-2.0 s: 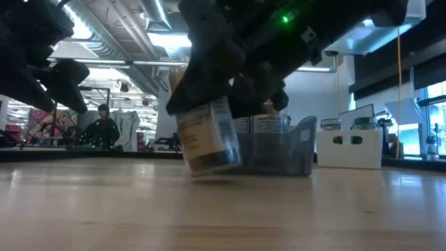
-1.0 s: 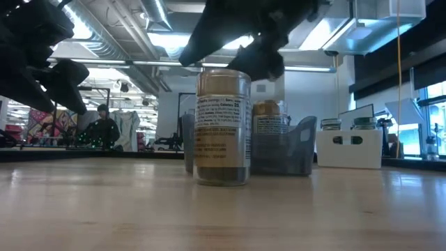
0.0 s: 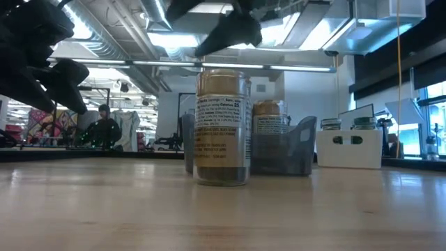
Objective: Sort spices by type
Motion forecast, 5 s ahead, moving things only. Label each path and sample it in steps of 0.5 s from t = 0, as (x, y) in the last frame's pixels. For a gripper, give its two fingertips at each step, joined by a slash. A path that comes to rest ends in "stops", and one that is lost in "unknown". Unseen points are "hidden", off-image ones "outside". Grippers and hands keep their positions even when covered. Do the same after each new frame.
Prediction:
spice jar with tan lid: (222, 127) (222, 127) (221, 127) (217, 126) (216, 127) (216, 127) (216, 127) (222, 125) (218, 149) (217, 154) (217, 154)
robot's right gripper: (170, 23)/(197, 56) (198, 56)/(221, 76) (203, 63)/(226, 82) (199, 82)/(223, 98) (192, 51)/(215, 72) (198, 59)/(222, 81) (199, 71)/(224, 89) (199, 93)/(226, 106) (203, 70)/(225, 89) (220, 98)/(211, 98) (239, 153)/(203, 133)

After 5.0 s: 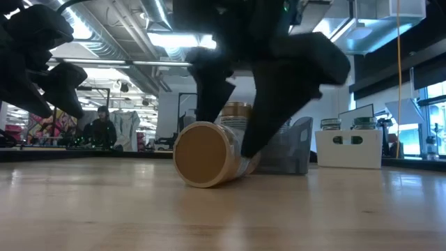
spice jar with tan lid: (217, 154) (214, 136) (206, 109) (211, 105) (216, 102) (218, 105) (210, 112) (226, 132) stops
spice jar with tan lid: (270, 136) (270, 136) (270, 136) (270, 136) (269, 136) (268, 136) (271, 133) (289, 134) (285, 149) stops
translucent gray plastic bin: (247, 149) (247, 149) (247, 149) (247, 149) (247, 149) (247, 149) (247, 149) (268, 149) stops
robot's right gripper: (239, 153)/(203, 133) (200, 167)/(195, 150) (178, 70)/(193, 69) (180, 92)/(197, 86) (190, 86)/(212, 89) (196, 96)/(218, 101) (185, 100)/(207, 105) (187, 107)/(212, 110) (212, 57)/(234, 58) (250, 58)/(264, 68) (256, 112)/(272, 121)

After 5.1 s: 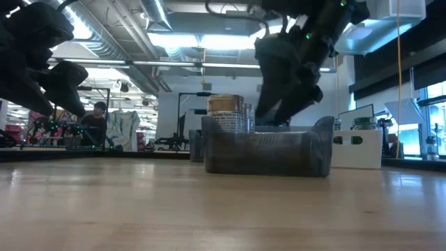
spice jar with tan lid: (284, 152) (283, 130) (283, 108) (282, 86) (211, 60) (154, 36) (151, 25) (149, 15) (151, 12) (151, 12) (142, 3)
robot's left gripper: (82, 114)/(51, 113) (82, 114)/(51, 113) (82, 114)/(51, 113) (84, 110)/(53, 108) (107, 66)/(74, 54) (129, 32)/(106, 12) outside outside outside outside outside
robot's right gripper: (257, 117)/(273, 125) (266, 149)/(282, 149) (266, 152)/(281, 152) (266, 95)/(279, 99) (184, 44)/(201, 59) (129, 26)/(152, 40) (125, 2)/(148, 19) outside/(149, 16) outside/(150, 14) (128, 1)/(152, 16) outside/(146, 3)

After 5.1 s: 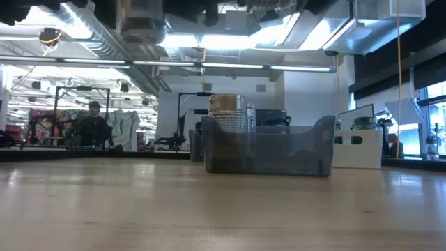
spice jar with tan lid: (141, 1) (135, 4) (134, 27) (122, 67) (113, 103) (112, 113) (111, 122) (111, 128) (111, 128) (113, 122) (127, 95)
robot's left gripper: outside outside (151, 9)/outside (137, 59)/(115, 42) (136, 99)/(117, 90) (137, 113)/(116, 106) (133, 120)/(105, 112) (118, 116)/(85, 109) (111, 120)/(78, 116) stops
robot's right gripper: outside/(142, 4) outside/(138, 9) outside outside/(169, 9) (127, 25)/(157, 44) (120, 37)/(149, 56) (120, 40)/(151, 57) (110, 38)/(141, 60) (86, 73)/(122, 88) (87, 94)/(122, 104) (92, 87)/(118, 96)

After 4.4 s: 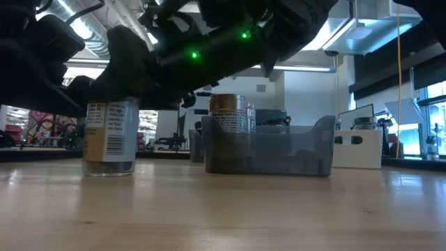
spice jar with tan lid: (111, 128) (124, 101) (159, 72) (226, 41) (269, 74) (297, 113) (296, 131) (296, 133) stops
robot's left gripper: (111, 119)/(79, 115) (111, 119)/(79, 115) (110, 122)/(77, 120) (109, 123)/(76, 121) (108, 125)/(75, 125) (109, 125)/(77, 125) (110, 124)/(79, 125) (110, 124)/(79, 125) (110, 124)/(79, 125) (129, 88)/(101, 84) (136, 75)/(110, 75)
robot's right gripper: (88, 96)/(124, 105) (92, 94)/(118, 102) (134, 27)/(156, 36) (201, 20)/(216, 25) (248, 57)/(259, 55) (270, 98)/(285, 94) (275, 116)/(291, 113) (272, 112)/(291, 107) (265, 78)/(280, 78) (273, 37)/(289, 69) outside

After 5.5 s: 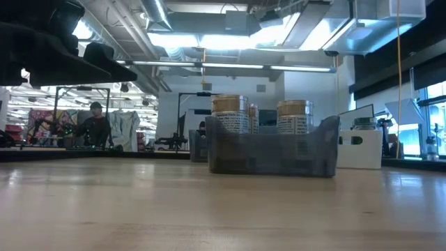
spice jar with green label: hidden hidden hidden hidden hidden (409, 68) (347, 67) (348, 82) (349, 102) (350, 122) (351, 138)
robot's left gripper: (135, 77)/(109, 79) (135, 79)/(109, 80) (134, 81)/(107, 84) (134, 81)/(107, 84) (134, 81)/(107, 84) (134, 82)/(107, 84) (133, 83)/(107, 85) (133, 86)/(106, 88) stops
robot's right gripper: outside outside outside outside outside (404, 68)/(421, 68) (340, 73)/(354, 71) (345, 90)/(358, 84) (351, 110)/(364, 106) (353, 135)/(368, 132) (349, 140)/(368, 137)

